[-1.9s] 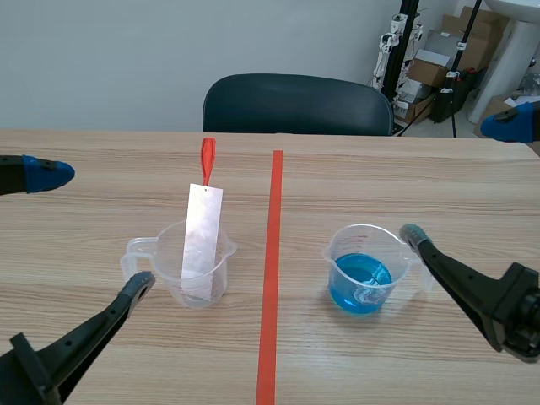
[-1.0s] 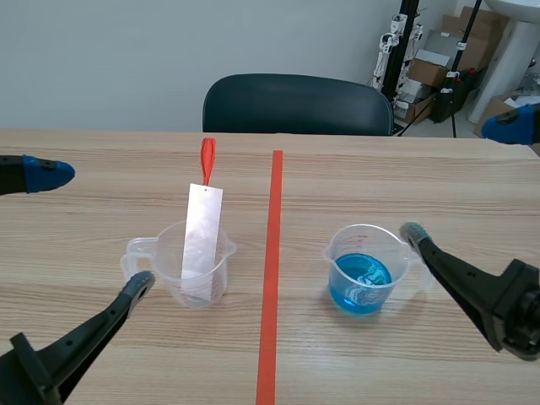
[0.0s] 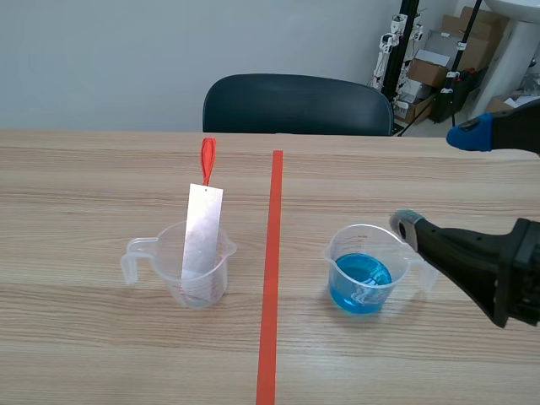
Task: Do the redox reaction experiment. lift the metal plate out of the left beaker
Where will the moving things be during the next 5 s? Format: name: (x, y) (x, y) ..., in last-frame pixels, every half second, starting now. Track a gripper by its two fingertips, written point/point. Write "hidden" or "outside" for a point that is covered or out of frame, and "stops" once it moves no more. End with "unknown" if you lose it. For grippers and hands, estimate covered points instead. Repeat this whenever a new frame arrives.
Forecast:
robot's left gripper: outside outside outside (0, 351)/(83, 390) (40, 359)/outside (36, 354)/outside (33, 334)/(109, 384) (33, 334)/(109, 384) (33, 334)/(109, 384) (37, 335)/(114, 383) (37, 335)/(114, 383)
robot's right gripper: (409, 215)/(463, 140) (411, 206)/(455, 154) (367, 213)/(408, 170) (320, 207)/(361, 170) (279, 195)/(320, 162) (254, 186)/(295, 157) (227, 184)/(271, 158) (193, 213)/(240, 181) (202, 194)/(249, 166) (220, 214)/(264, 186) (205, 200)/(251, 172)

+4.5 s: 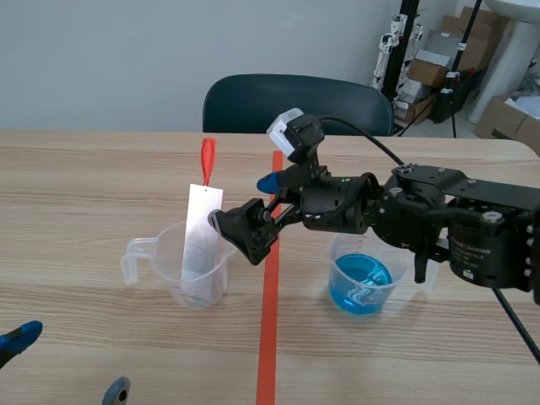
robot's right gripper: (220, 214)/(264, 186) (205, 200)/(251, 172) (201, 201)/(248, 173) (213, 198)/(241, 181) (220, 194)/(234, 185) (220, 195)/(235, 186) (209, 194)/(224, 186) (210, 195)/(225, 186) (216, 191)/(218, 191) (208, 195)/(209, 194) (200, 201)/(201, 201)

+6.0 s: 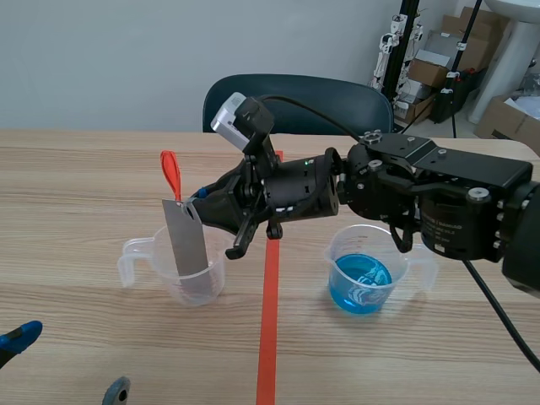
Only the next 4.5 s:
metal plate with red ribbon: (188, 240) (181, 212) (160, 180) (157, 140) (162, 138) (167, 144) stops
robot's right gripper: (192, 206)/(193, 205) (184, 182)/(184, 181) (167, 138)/(168, 138) (165, 85)/(165, 85) (171, 82)/(171, 82) (174, 90)/(174, 90) stops

